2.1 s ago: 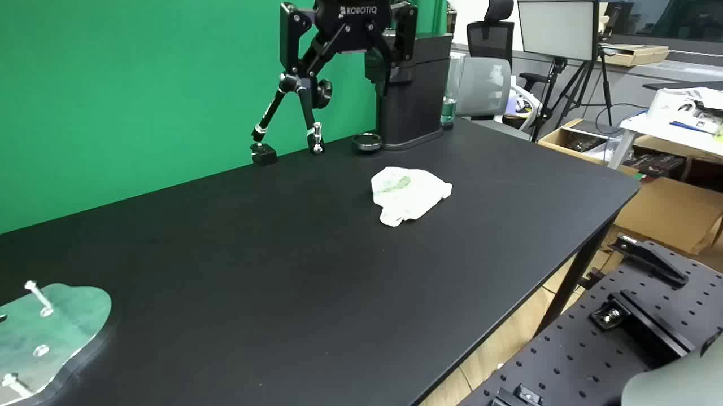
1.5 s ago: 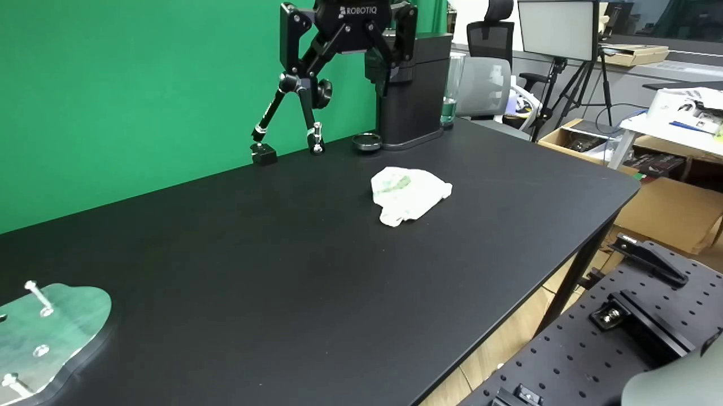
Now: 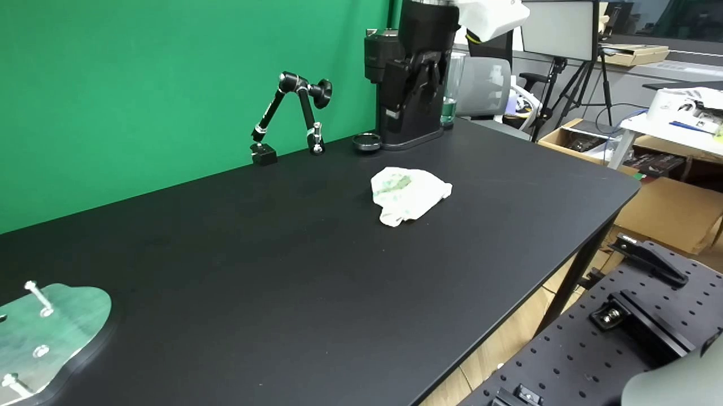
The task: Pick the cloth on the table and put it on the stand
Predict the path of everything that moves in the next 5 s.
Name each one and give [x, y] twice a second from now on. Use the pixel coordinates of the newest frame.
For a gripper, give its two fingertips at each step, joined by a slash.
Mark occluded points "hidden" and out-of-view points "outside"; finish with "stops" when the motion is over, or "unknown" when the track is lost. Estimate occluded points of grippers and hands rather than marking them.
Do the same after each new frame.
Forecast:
gripper: [422, 111]/[395, 129] [441, 136]/[413, 151] [437, 141]/[410, 158] [422, 150]/[398, 168] [412, 162]/[393, 177] [401, 179]/[393, 183] [380, 158]/[380, 158] [405, 161]/[392, 165] [424, 162]/[402, 178] [417, 170]/[393, 188] [414, 182]/[397, 194]

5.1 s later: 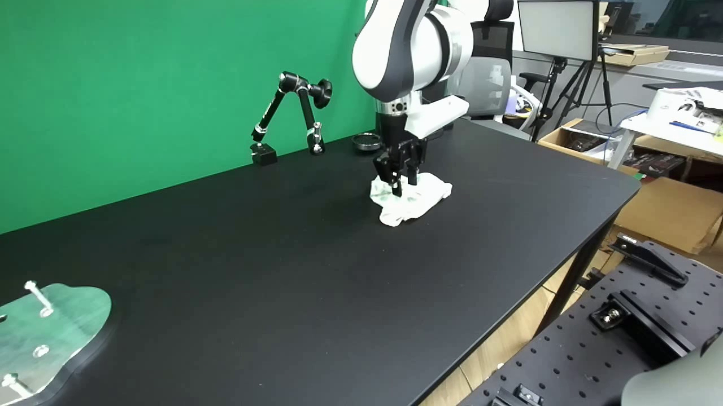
white cloth with green print: [408, 195] [405, 193] [371, 165] [313, 115] [271, 90] [188, 99] [228, 99] [214, 109] [259, 120] [304, 130] [330, 139]
gripper: [412, 183]/[398, 193] [397, 178]/[396, 179] [357, 122]/[356, 122] [297, 62]/[296, 63] [232, 36]/[231, 36] [200, 29]/[200, 29] [219, 32]/[218, 32] [205, 36]/[204, 37] [257, 56]/[256, 56] [341, 65]/[340, 65] [351, 84]/[350, 84]

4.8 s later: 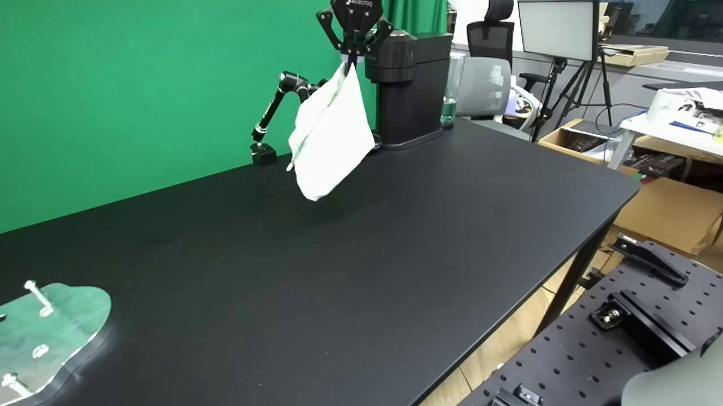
white cloth with green print: [331, 136] [328, 142] [326, 147] [322, 149] [318, 150] [315, 160] [306, 195] [295, 217] stops
gripper: [350, 77]/[349, 77] [350, 94]/[350, 94] [342, 99]/[341, 99] [323, 94]/[323, 94] [328, 99]/[318, 99] [341, 91]/[310, 88] [347, 73]/[305, 67] [356, 91]/[312, 88] [354, 107]/[310, 111] [355, 106]/[311, 110] [351, 121]/[315, 136]

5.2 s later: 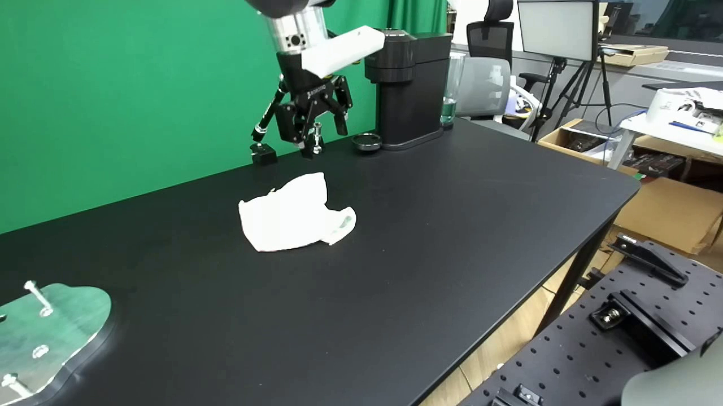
white cloth with green print: [295, 217] [295, 217] [295, 217] [295, 217] [295, 217] [295, 217] [295, 217] [294, 215] [287, 206] [283, 169] [296, 119]
gripper: [341, 134]/[310, 156] [329, 148]/[303, 176] [327, 144]/[297, 170] [305, 105]/[272, 130] [282, 132]/[246, 155] [280, 174]/[253, 200] [279, 190]/[263, 212] [269, 198]/[263, 205] [258, 175]/[258, 175] [253, 110]/[253, 110] [294, 15]/[293, 15]

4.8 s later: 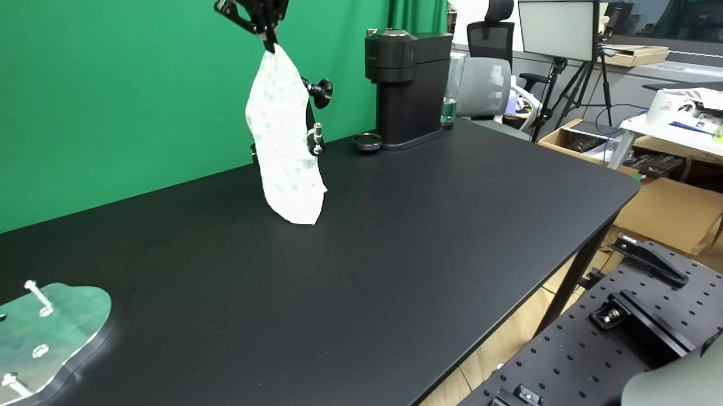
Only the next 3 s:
white cloth with green print: [285, 139] [313, 93] [324, 108] [323, 129] [322, 135] [316, 156] [314, 161]
gripper: [272, 50]/[271, 50] outside [378, 25]/[377, 25] [352, 43]/[352, 44] [366, 61]/[366, 61] [376, 83]/[356, 82] [373, 97]/[331, 97]

